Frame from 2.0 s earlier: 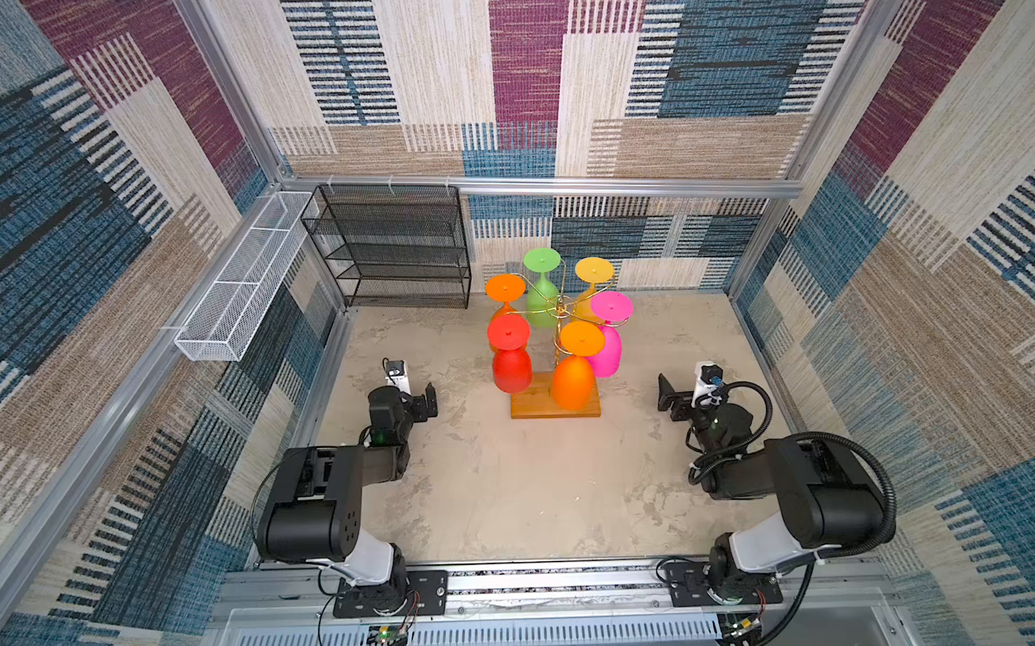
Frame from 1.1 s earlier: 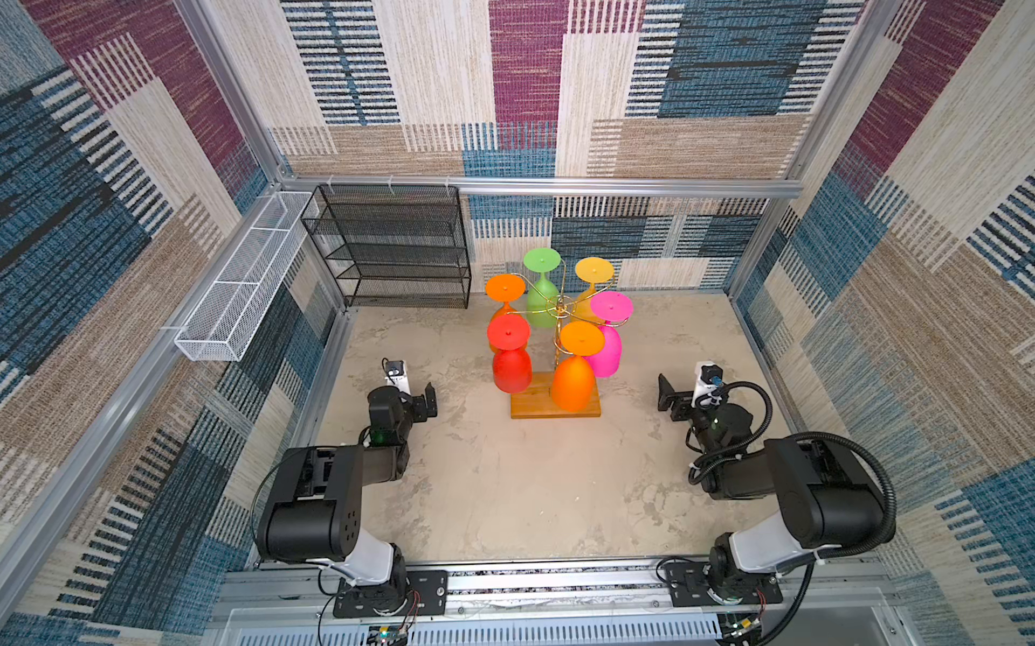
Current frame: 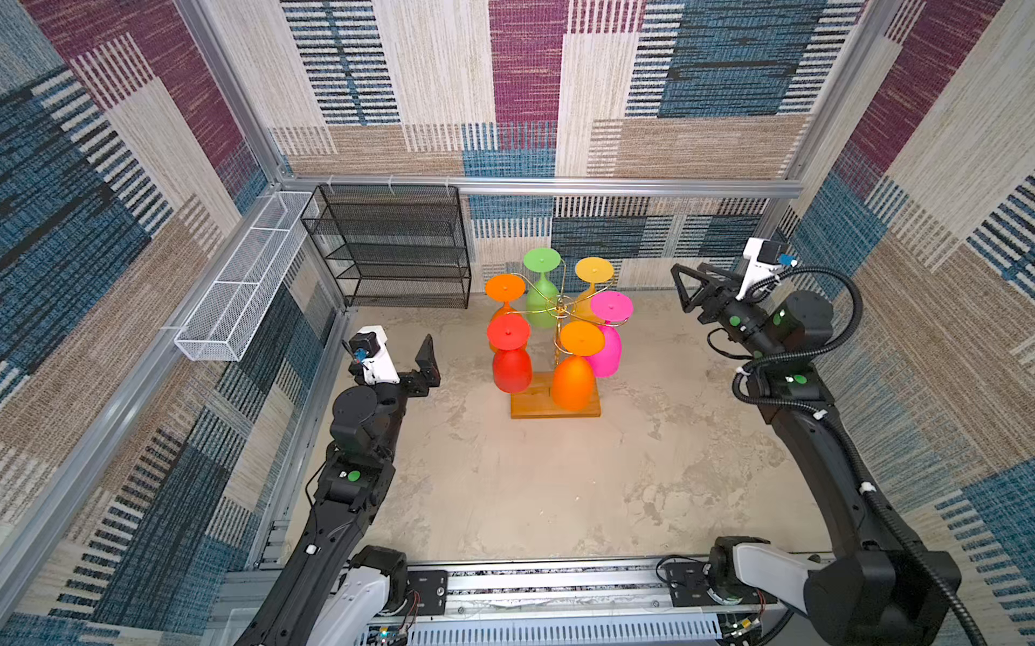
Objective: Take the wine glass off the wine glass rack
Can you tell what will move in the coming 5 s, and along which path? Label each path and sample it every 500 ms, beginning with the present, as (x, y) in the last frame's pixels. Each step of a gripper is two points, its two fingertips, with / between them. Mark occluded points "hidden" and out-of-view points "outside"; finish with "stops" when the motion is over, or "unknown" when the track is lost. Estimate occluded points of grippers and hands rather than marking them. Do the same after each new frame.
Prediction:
robot's left gripper: (385, 340)/(429, 337) (406, 356)/(446, 355) (408, 358)/(448, 357) stops
robot's right gripper: (675, 266)/(698, 265) (627, 252)/(635, 259) (604, 256)/(613, 263) (603, 258)/(610, 263) (602, 261)/(608, 265) (600, 263)/(604, 266) (598, 264)/(601, 266) (600, 265)/(600, 265) (606, 261)/(606, 261) (610, 255)/(610, 256) (616, 259)/(616, 259)

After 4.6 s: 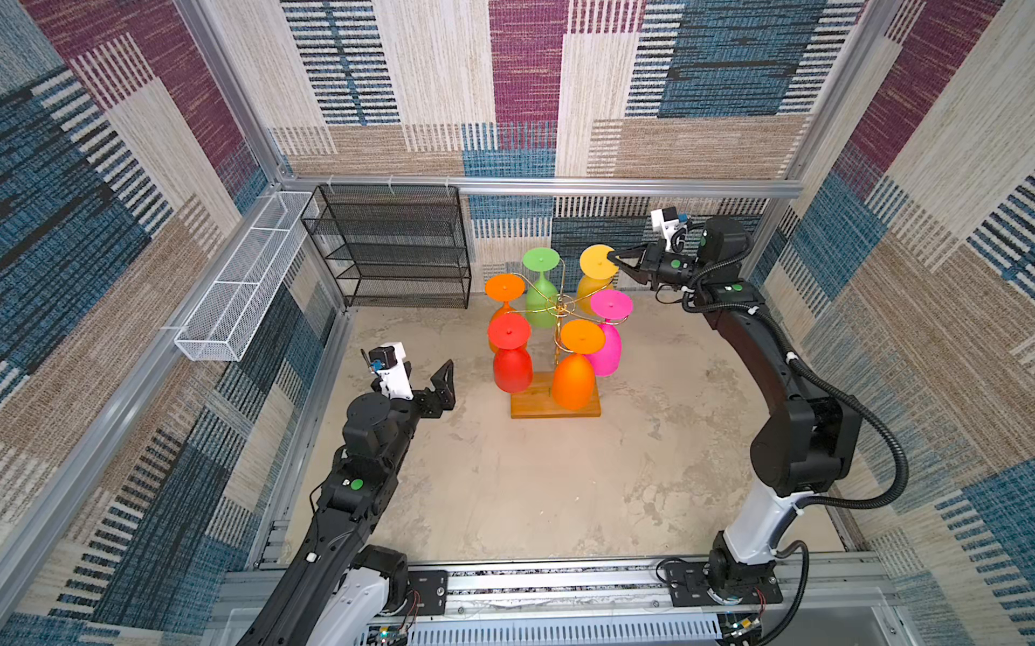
yellow wine glass: (595, 284) (600, 286) (605, 289) (588, 289) (582, 268) (604, 257) (657, 258) (649, 250) (599, 273) (570, 287) (560, 289)
robot's left gripper: (411, 364)/(451, 363) (412, 364)/(452, 363) (412, 365)/(452, 363) (412, 365)/(452, 363) (411, 365)/(450, 363) (411, 365)/(452, 363) (411, 346)/(450, 348) (478, 305)/(501, 323) (506, 295)/(521, 318) (518, 289)/(530, 316) (523, 295)/(531, 314)
robot's right gripper: (610, 254)/(610, 255) (617, 260)/(618, 261) (621, 263)/(621, 263) (602, 268)/(602, 269) (592, 243)/(592, 243) (620, 227)/(620, 228) (675, 239)/(675, 239) (701, 247)/(700, 247) (658, 278)/(656, 277) (622, 278)/(621, 278) (617, 269)/(616, 270)

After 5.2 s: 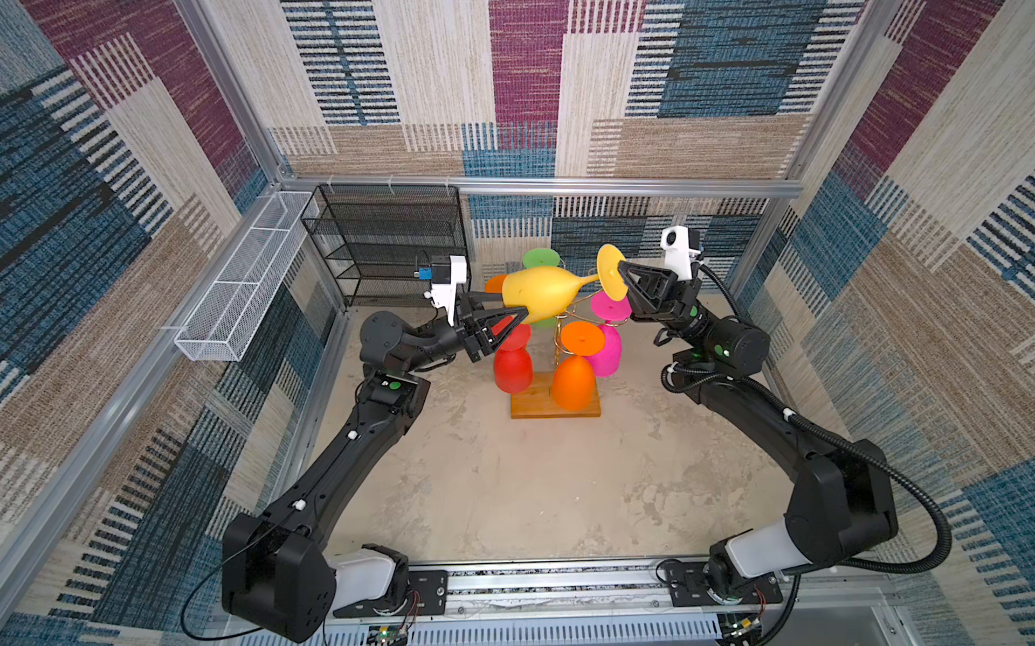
yellow wine glass: (556, 289) (551, 295) (535, 292) (543, 307) (611, 386) (591, 434) (575, 466) (567, 470) stops
robot's left gripper: (522, 299)/(528, 312) (521, 312)/(522, 316) (509, 322)/(510, 324) (519, 334)/(519, 336) (588, 408)/(588, 410) (577, 463)/(578, 465) (568, 488)/(568, 490) (569, 488)/(569, 490) (568, 473)/(571, 490) (561, 442)/(567, 468) (488, 400)/(506, 427)
robot's right gripper: (617, 268)/(616, 268) (614, 268)/(611, 269) (635, 277)/(619, 274) (670, 256)/(685, 257) (682, 287)/(709, 297) (682, 309)/(710, 322) (677, 320)/(704, 332) (679, 322)/(706, 334) (676, 326)/(702, 338) (673, 326)/(697, 337) (667, 313)/(677, 320)

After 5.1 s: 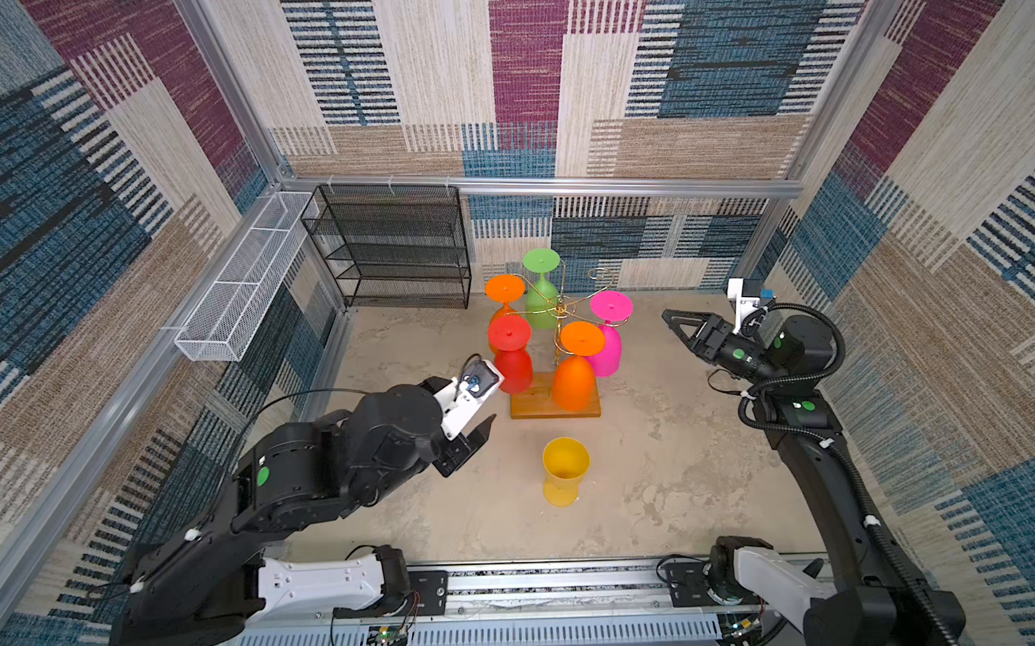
pink wine glass: (606, 336) (606, 336) (607, 335) (608, 332) (608, 320) (610, 317) (619, 318) (618, 325) (611, 326) (603, 314) (602, 304)
robot's left gripper: (468, 387)/(495, 417) (412, 354)/(459, 372) (405, 351)/(452, 366) (414, 348)/(460, 363) (424, 351)/(467, 366) (423, 352)/(466, 368) (426, 355)/(468, 371) stops
robot's right gripper: (665, 313)/(673, 321) (634, 304)/(639, 311) (623, 296)/(628, 302) (620, 296)/(622, 299) (620, 294)/(620, 294) (622, 291)/(622, 292) (632, 294)/(632, 294) (633, 303)/(633, 303) (623, 303)/(623, 303) (614, 289)/(615, 289) (611, 278)/(612, 278)

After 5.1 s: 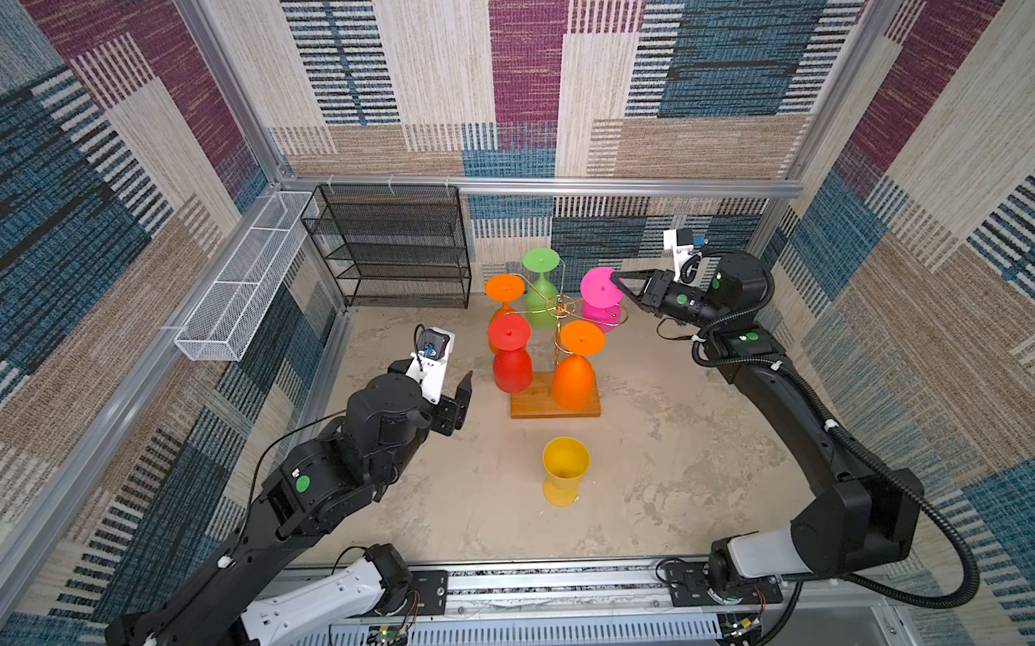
pink wine glass: (602, 302) (631, 297) (679, 283) (661, 272) (601, 280) (576, 297) (571, 298) (568, 291) (562, 288) (557, 284) (552, 284)
robot's left gripper: (430, 359)/(470, 374) (429, 361)/(470, 377) (441, 354)/(481, 371) (497, 324)/(527, 346) (517, 298)/(529, 316) (518, 294)/(527, 311) (508, 296)/(517, 310) (511, 291)/(517, 305) (519, 293)/(520, 305) stops
robot's right gripper: (612, 276)/(613, 276) (642, 272)/(642, 272) (695, 267)/(695, 267) (696, 264)/(696, 263) (647, 282)/(646, 282) (624, 286)/(623, 285) (622, 282)/(620, 282) (624, 276)/(623, 276) (614, 273)/(613, 273) (613, 265)/(611, 265) (615, 253)/(609, 254)

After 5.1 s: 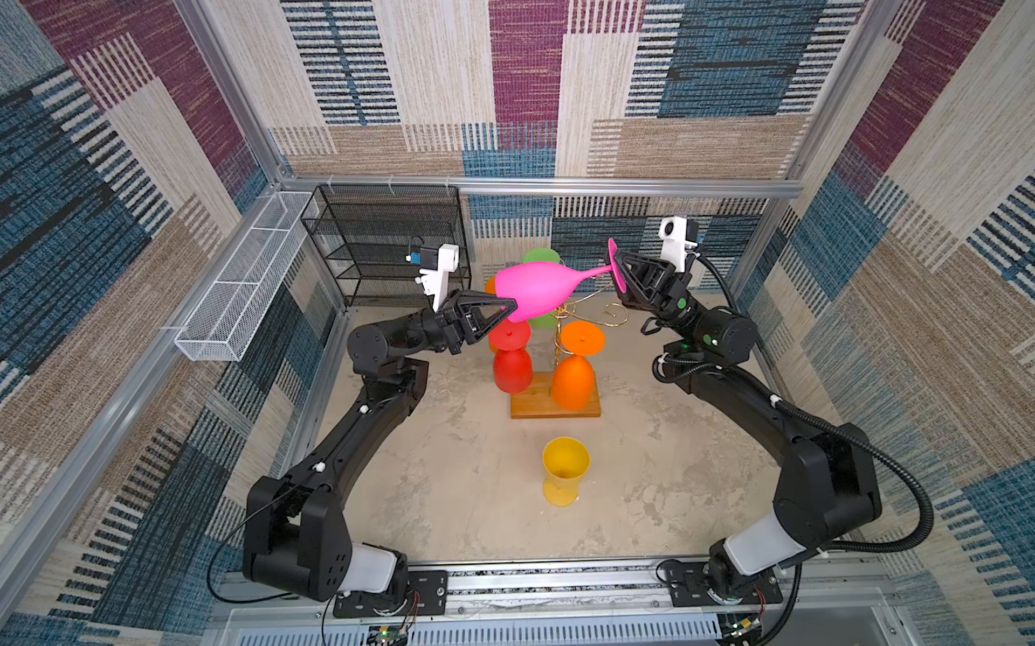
pink wine glass: (551, 284) (550, 296) (545, 313) (518, 354) (529, 408) (585, 442) (602, 444) (615, 447) hidden (618, 464) (616, 462)
robot's left gripper: (517, 302)/(516, 304) (512, 314)/(512, 315) (507, 337)/(507, 339) (487, 381)/(488, 383) (506, 431)/(507, 432) (574, 456)/(575, 458) (581, 452)/(582, 455) (620, 469)/(620, 471) (637, 483)/(637, 485) (623, 482)/(623, 484) (621, 477)/(623, 483)
robot's right gripper: (615, 256)/(605, 257) (634, 281)/(616, 270) (678, 257)/(687, 252) (696, 274)/(719, 277) (695, 277)/(718, 283) (696, 280)/(720, 286) (697, 287)/(721, 294) (703, 288)/(727, 296) (716, 297)/(741, 306) stops

